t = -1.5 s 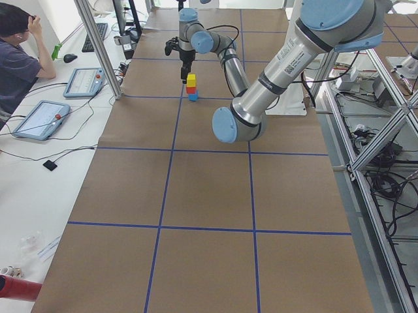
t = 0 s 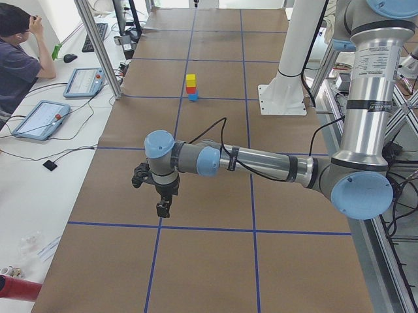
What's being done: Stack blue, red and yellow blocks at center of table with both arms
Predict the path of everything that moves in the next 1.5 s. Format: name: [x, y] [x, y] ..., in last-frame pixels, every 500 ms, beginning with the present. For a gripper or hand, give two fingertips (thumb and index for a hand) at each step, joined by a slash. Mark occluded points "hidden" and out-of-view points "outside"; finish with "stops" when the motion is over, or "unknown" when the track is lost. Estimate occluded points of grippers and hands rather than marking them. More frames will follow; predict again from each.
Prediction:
person's hand: [29, 27]/[31, 17] [30, 26]/[32, 17] [31, 26]/[33, 18] [17, 31]/[20, 23]
robot's left gripper: [167, 217]/[176, 196] [173, 222]/[180, 200] stops

